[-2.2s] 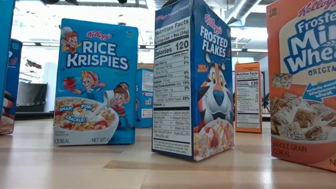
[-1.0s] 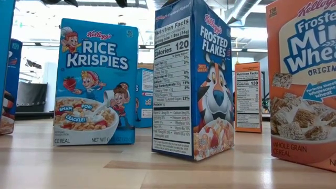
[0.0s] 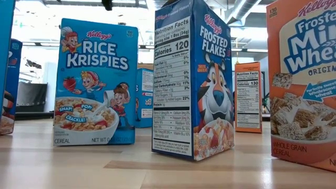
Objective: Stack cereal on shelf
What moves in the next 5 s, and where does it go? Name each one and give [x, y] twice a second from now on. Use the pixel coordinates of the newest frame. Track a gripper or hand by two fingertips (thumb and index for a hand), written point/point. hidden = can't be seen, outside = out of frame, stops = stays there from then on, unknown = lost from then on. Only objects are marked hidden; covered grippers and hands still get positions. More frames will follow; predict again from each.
green Apple Jacks cereal box: hidden [120, 4] [119, 23] [119, 28] [120, 33] [120, 38] hidden hidden hidden hidden hidden
robot's left gripper: outside outside outside [97, 14]/[97, 2] stops
robot's right gripper: outside outside [120, 20]/[122, 25] [120, 28]/[123, 31] [122, 32]/[124, 35] [121, 32]/[123, 35] [120, 37]/[122, 40] [117, 42]/[119, 45] [121, 41]/[123, 44] [120, 46]/[122, 49] [120, 48]/[124, 53]

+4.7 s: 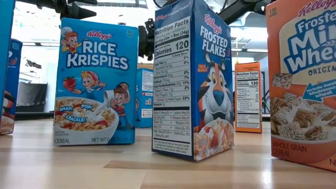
orange Mini-Wheats cereal box: [248, 98] [248, 98] [248, 98] [248, 98] [248, 98] [248, 98] [246, 97] [241, 96] [242, 97] [246, 97] [246, 97]
robot's left gripper: [97, 14]/[97, 4] [97, 14]/[97, 3] [97, 14]/[97, 3] [97, 9]/outside [101, 14]/outside [104, 21]/[103, 7] [105, 27]/[105, 13] [105, 28]/[106, 15] [105, 29]/[106, 16] [105, 29]/[106, 16] [108, 40]/[111, 28]
robot's right gripper: [121, 47]/[124, 50] [120, 47]/[125, 53] [130, 50]/[134, 56] [179, 31]/[180, 39] [252, 21]/[239, 35] [274, 46]/[250, 57] [270, 67]/[244, 74] [257, 70]/[234, 75] [252, 57]/[233, 64] [252, 47]/[238, 57] [270, 79]/[252, 85]

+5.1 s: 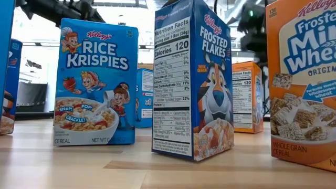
orange Mini-Wheats cereal box: [246, 97] [246, 97] [246, 97] [246, 97] [245, 97] [242, 97] [243, 97] [244, 97] [244, 97] [242, 97] [226, 43]
robot's left gripper: [109, 44]/[113, 32] [116, 40]/[120, 29] [106, 18]/outside outside outside outside outside [109, 8]/outside [113, 22]/[110, 0] [114, 21]/[110, 1] [116, 20]/[113, 1]
robot's right gripper: [266, 89]/[250, 94] [254, 80]/[244, 86] [244, 40]/[237, 49] [260, 35]/[237, 44] [272, 68]/[238, 75] [247, 63]/[221, 66] [249, 57]/[224, 66] [252, 70]/[227, 78] [249, 82]/[229, 87] [244, 81]/[230, 85] [234, 56]/[225, 61]

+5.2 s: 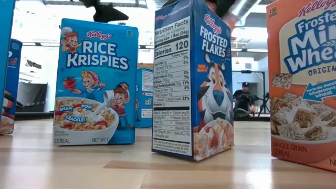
orange Mini-Wheats cereal box: [217, 7] [196, 2] [174, 1] [169, 2] [163, 6] [161, 6] hidden hidden hidden hidden hidden
robot's left gripper: [129, 18]/outside [156, 4]/outside [170, 12]/outside [170, 9]/outside [168, 15]/[167, 1] [168, 14]/[167, 3] outside outside outside outside outside
robot's right gripper: [218, 26]/[211, 32] [197, 3]/[195, 9] outside/[186, 3] outside/[184, 3] outside/[179, 0] outside/[179, 0] outside outside outside outside outside

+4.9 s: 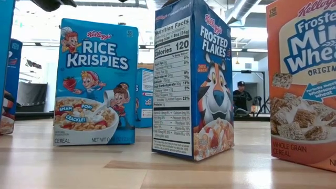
orange Mini-Wheats cereal box: hidden hidden hidden hidden hidden hidden [152, 44] [153, 48] [154, 51] [154, 54] [153, 56]
robot's right gripper: outside outside outside outside outside [164, 12]/[164, 17] [153, 40]/[153, 43] [151, 49]/[151, 51] [150, 54]/[151, 56] [154, 50]/[154, 53] [151, 56]/[152, 58]

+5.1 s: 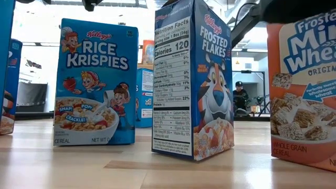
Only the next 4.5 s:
human hand: outside outside outside [192, 11]/[182, 1] [188, 15]/[176, 2] [201, 21]/[190, 6] [224, 21]/[214, 7] [246, 8]/[237, 1] outside outside
robot's right gripper: [154, 53]/[154, 55] [153, 53]/[153, 55] [150, 56]/[150, 58] [149, 56]/[150, 58] [148, 57]/[149, 58] [148, 57]/[149, 59] [149, 60]/[151, 63] [150, 62]/[152, 65] [155, 59]/[157, 64] [204, 34]/[206, 41]

